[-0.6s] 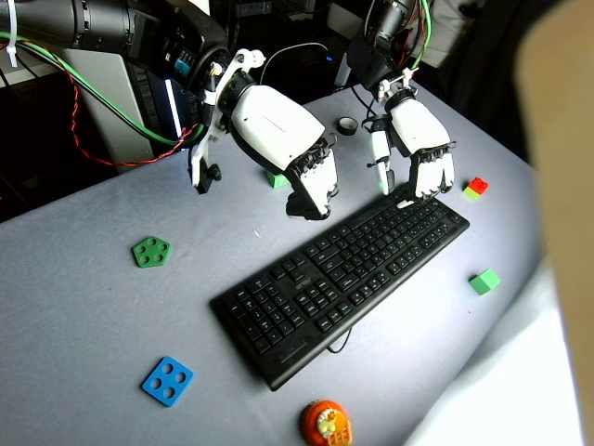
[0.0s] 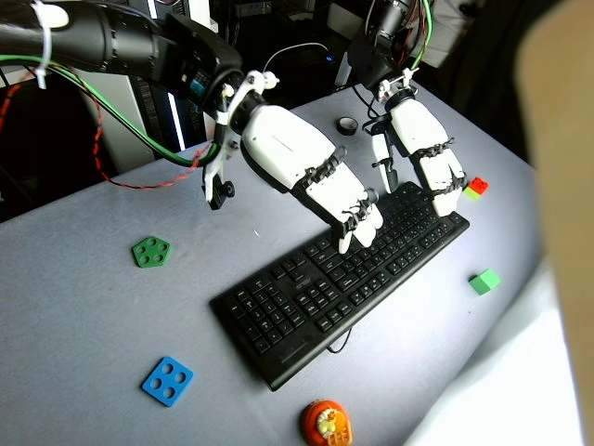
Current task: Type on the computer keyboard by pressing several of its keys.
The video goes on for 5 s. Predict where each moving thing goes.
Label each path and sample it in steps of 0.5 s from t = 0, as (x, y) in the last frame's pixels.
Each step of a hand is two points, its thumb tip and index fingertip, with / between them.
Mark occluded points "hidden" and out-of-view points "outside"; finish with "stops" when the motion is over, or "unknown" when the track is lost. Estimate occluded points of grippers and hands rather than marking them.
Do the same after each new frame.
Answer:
left white robot hand: (342, 203)/(379, 224) (352, 206)/(386, 230) (363, 209)/(393, 235) (373, 212)/(400, 241) (375, 213)/(401, 241) (371, 214)/(398, 243) (365, 214)/(395, 246) (359, 200)/(400, 237) (341, 190)/(382, 221) stops
right white robot hand: (391, 191)/(441, 215) (385, 191)/(426, 217) (379, 191)/(412, 220) (373, 190)/(397, 223) (374, 190)/(398, 225) (376, 192)/(402, 226) (378, 195)/(406, 227) (379, 192)/(409, 229) (366, 198)/(394, 240) (373, 204)/(406, 248) (373, 204)/(405, 248)

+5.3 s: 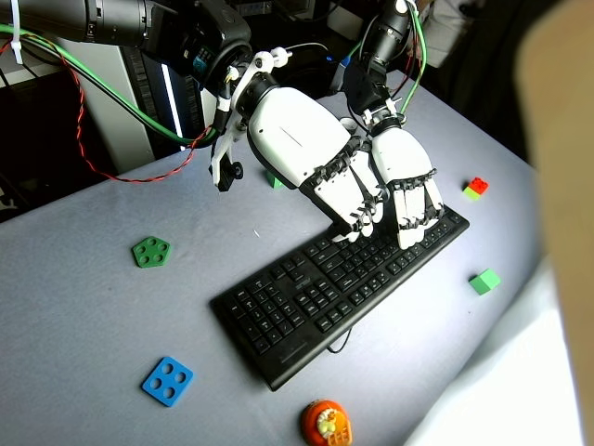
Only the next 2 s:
left white robot hand: (339, 190)/(378, 219) (339, 190)/(373, 206) (338, 190)/(371, 209) stops
right white robot hand: (373, 204)/(403, 247) (373, 204)/(402, 247) (375, 204)/(406, 247) (379, 203)/(413, 244) (386, 202)/(434, 234)

